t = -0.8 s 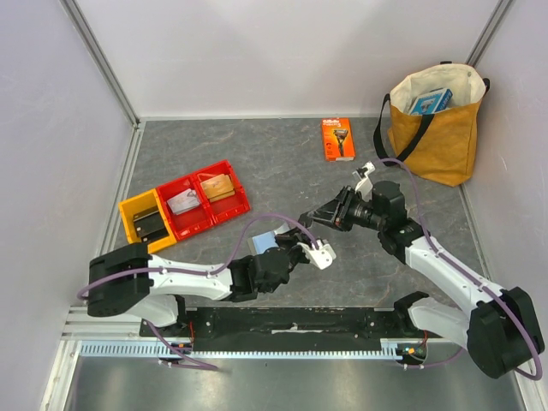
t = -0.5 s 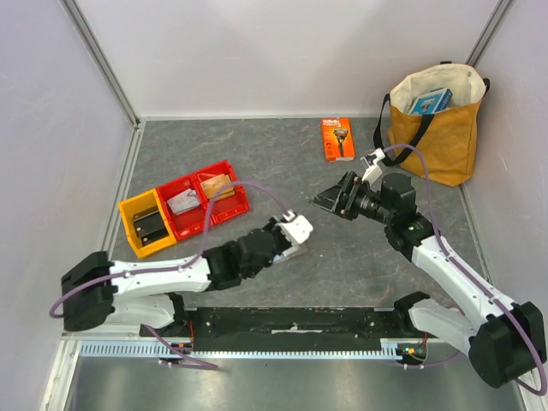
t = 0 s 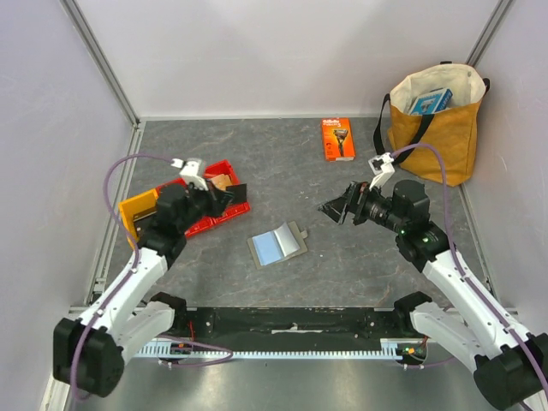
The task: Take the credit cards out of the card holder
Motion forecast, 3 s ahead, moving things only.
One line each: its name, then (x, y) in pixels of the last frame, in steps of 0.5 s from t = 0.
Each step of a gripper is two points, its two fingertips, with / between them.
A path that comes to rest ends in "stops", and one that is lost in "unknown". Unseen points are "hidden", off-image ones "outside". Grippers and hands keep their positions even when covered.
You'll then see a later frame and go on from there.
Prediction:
black credit card: (236, 193) (167, 199) (154, 213) (150, 219) (150, 222) (150, 224) hidden
robot's left gripper: (233, 194)/(233, 194) (164, 200)/(164, 200) (141, 214)/(141, 214) (146, 216)/(146, 216) (131, 223)/(145, 208) (134, 201)/(160, 188) (124, 221)/(156, 211)
robot's right gripper: (319, 206)/(336, 202) (308, 239)/(324, 224) (305, 255)/(321, 235) (305, 256)/(321, 235) (306, 253)/(325, 235) (320, 230)/(347, 221) (387, 198)/(420, 206)

